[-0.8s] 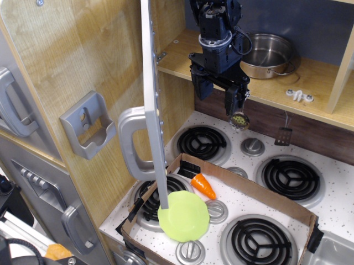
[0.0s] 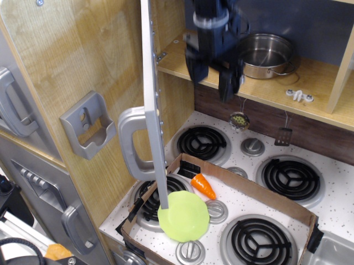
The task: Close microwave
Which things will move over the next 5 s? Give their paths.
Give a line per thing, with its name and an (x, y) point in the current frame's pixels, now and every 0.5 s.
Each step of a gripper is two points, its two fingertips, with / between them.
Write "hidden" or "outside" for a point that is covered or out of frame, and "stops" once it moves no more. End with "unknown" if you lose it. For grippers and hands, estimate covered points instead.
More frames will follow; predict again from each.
gray microwave door: (152, 84) (152, 84) (152, 84) (152, 84) (152, 84) (155, 84) (170, 82) (186, 79) (209, 72) (227, 62) (240, 53)
black robot gripper: (197, 82)/(226, 100) (189, 25)/(217, 43) outside (91, 9)/(114, 31) (94, 45)/(116, 67) (102, 84)/(123, 106) (129, 102)/(149, 123) (160, 91)/(183, 110) (183, 79)/(204, 97) (201, 67)/(220, 85) (217, 56)/(235, 74)

